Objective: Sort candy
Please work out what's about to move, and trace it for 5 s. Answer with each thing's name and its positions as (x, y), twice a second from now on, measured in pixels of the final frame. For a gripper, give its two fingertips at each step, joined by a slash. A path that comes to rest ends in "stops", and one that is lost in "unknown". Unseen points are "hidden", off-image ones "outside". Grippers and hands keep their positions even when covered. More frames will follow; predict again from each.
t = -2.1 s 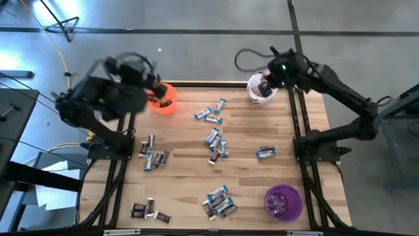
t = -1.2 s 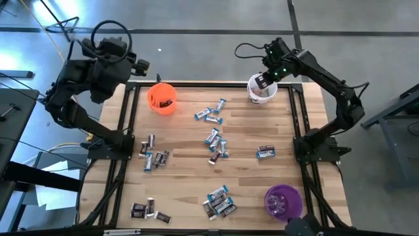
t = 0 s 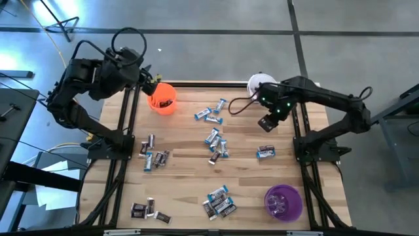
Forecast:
robot's left gripper: (144, 61)/(150, 65) (153, 79)/(157, 85) (143, 90)/(148, 94) (139, 116)/(143, 119) (141, 126)/(146, 129) (147, 133)/(152, 136) (148, 139)/(153, 140) (148, 143)/(153, 144) (150, 141)/(151, 141) (162, 137)/(163, 137) (172, 103)/(173, 103)
robot's right gripper: (269, 126)/(273, 122) (262, 117)/(266, 113) (267, 119)/(271, 114) (268, 118)/(271, 113) (268, 118)/(271, 113) (268, 119)/(271, 113) (268, 119)/(271, 113) (268, 119)/(271, 113) (268, 119)/(271, 113) (269, 115)/(273, 109) (271, 92)/(276, 87)

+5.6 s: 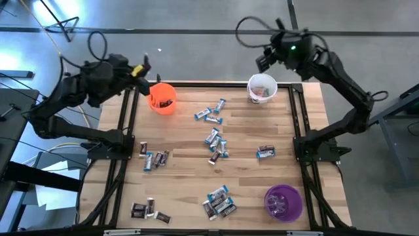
brown candy bar: (146, 56) (137, 48) (127, 39) (121, 36) (135, 45) (144, 48) (153, 50) (158, 52) hidden hidden (157, 100)
robot's left gripper: (149, 66)/(150, 66) (142, 57)/(142, 58) (128, 46)/(129, 46) (118, 39)/(119, 39) (136, 50)/(137, 51) (152, 71)/(153, 71) (160, 84)/(161, 85) (156, 81)/(158, 82) (158, 85)/(159, 86) (155, 90)/(156, 91) (159, 94)/(161, 95)
robot's right gripper: (263, 46)/(270, 42) (267, 32)/(274, 27) (281, 3)/outside outside (255, 23)/(261, 19) (245, 52)/(249, 48) (251, 63)/(255, 58) (261, 66)/(264, 60) (264, 68)/(268, 63) (267, 74)/(270, 68) (267, 75)/(271, 70)

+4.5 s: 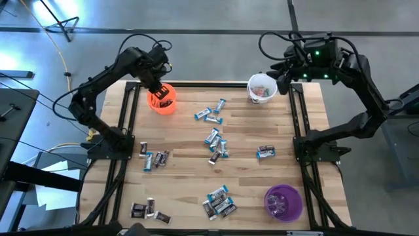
robot's left gripper: (155, 90)/(156, 91) (159, 94)/(161, 95) (162, 92)/(163, 93) (159, 88)/(162, 90) (159, 88)/(163, 92) (164, 97)/(169, 102) (158, 126)/(163, 130) (142, 141)/(148, 145) (139, 146)/(145, 148) stops

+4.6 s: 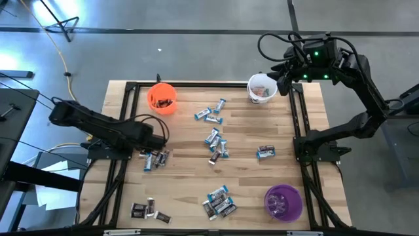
robot's left gripper: (140, 146)/(146, 148) (139, 148)/(144, 150) (144, 151)/(149, 152) (146, 152)/(151, 153) (149, 149)/(154, 149) (156, 159)/(160, 159) (152, 160)/(156, 161) (159, 158)/(159, 158) (156, 124)/(157, 124) (157, 97)/(158, 97) (155, 88)/(156, 88)

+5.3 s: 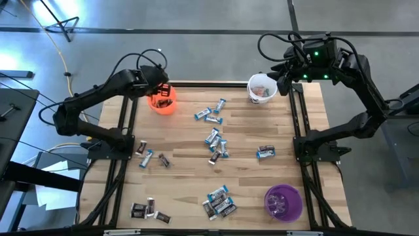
robot's left gripper: (153, 86)/(154, 86) (153, 84)/(157, 84) (161, 105)/(164, 106) (167, 130)/(169, 131) (162, 151)/(165, 153) (162, 160)/(170, 161) (163, 162)/(170, 160) (165, 167)/(172, 164) (162, 164)/(167, 161) (165, 163)/(167, 162) (165, 156)/(167, 155)

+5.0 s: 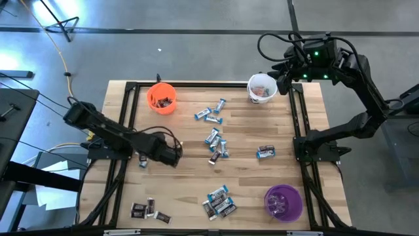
robot's left gripper: (165, 156)/(167, 155) (159, 137)/(161, 137) (157, 116)/(159, 116) (152, 90)/(154, 90) (157, 78)/(159, 79) (155, 82)/(159, 83) (152, 87)/(158, 88) (151, 118)/(156, 119) (138, 141)/(144, 142) (137, 147)/(142, 149) (142, 146)/(146, 148)

